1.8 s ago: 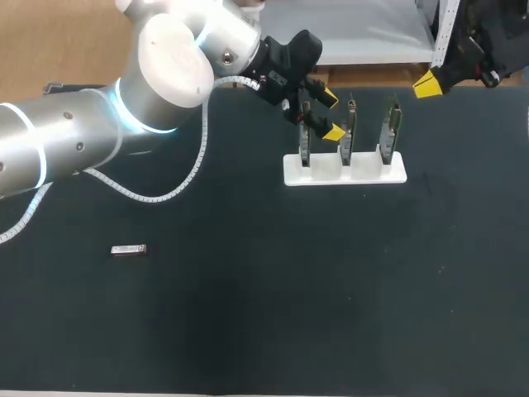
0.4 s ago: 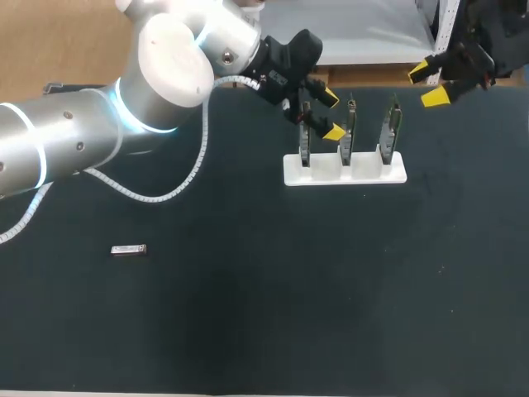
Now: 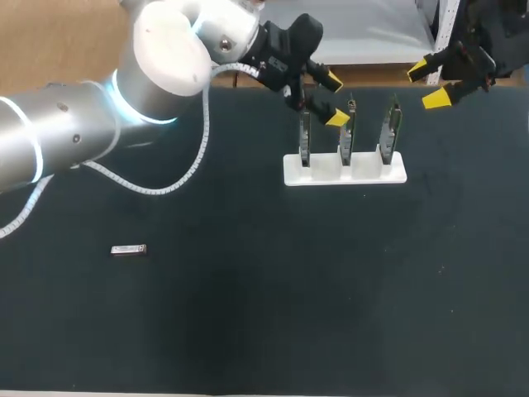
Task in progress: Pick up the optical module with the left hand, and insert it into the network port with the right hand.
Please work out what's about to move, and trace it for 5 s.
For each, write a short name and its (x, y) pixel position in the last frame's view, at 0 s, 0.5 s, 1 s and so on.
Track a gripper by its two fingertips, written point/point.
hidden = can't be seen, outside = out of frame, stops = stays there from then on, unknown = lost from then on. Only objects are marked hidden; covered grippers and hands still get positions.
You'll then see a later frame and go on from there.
robot's left gripper: (339, 90)/(344, 121) (300, 75)/(306, 112) (223, 107)/(231, 146) (155, 155)/(164, 198) (124, 199)/(129, 243) (117, 221)/(111, 264) (118, 231)/(113, 273) (119, 236)/(114, 277) (121, 239)/(117, 279) (120, 246)/(117, 272) (120, 252)/(120, 261)

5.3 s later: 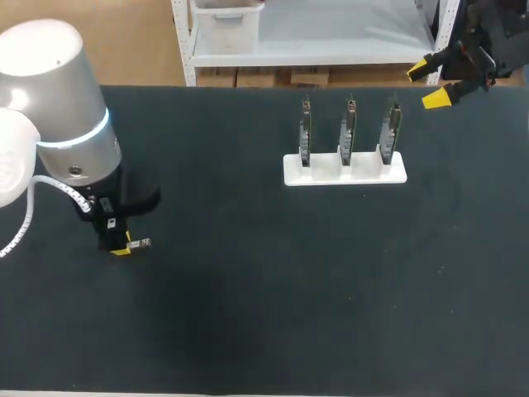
small silver optical module: (134, 245) (158, 188) (216, 136) (283, 86) (326, 65) (354, 63) (381, 62) (394, 69) (401, 75) (403, 77) (403, 80)
robot's left gripper: (123, 247)/(123, 252) (145, 202)/(146, 207) (211, 116)/(212, 121) (288, 79)/(289, 84) (332, 68)/(332, 73) (362, 70)/(363, 74) (384, 72)/(385, 76) (393, 80)/(394, 84) (400, 85)/(402, 89) (401, 87)/(403, 92) (401, 90)/(402, 94)

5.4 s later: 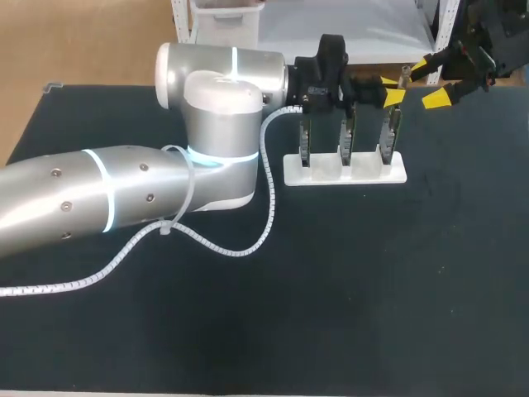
robot's left gripper: (399, 91)/(401, 95) (399, 91)/(401, 95) (399, 91)/(401, 95) (399, 92)/(401, 95) (399, 92)/(401, 96) (394, 83)/(404, 105) (382, 76)/(394, 108) (375, 86)/(388, 118) (374, 93)/(386, 126) (374, 97)/(384, 130) (373, 99)/(383, 132)
robot's right gripper: (423, 104)/(410, 79) (417, 89)/(403, 62) (409, 91)/(396, 64) (406, 80)/(398, 65) (402, 76)/(400, 72) stops

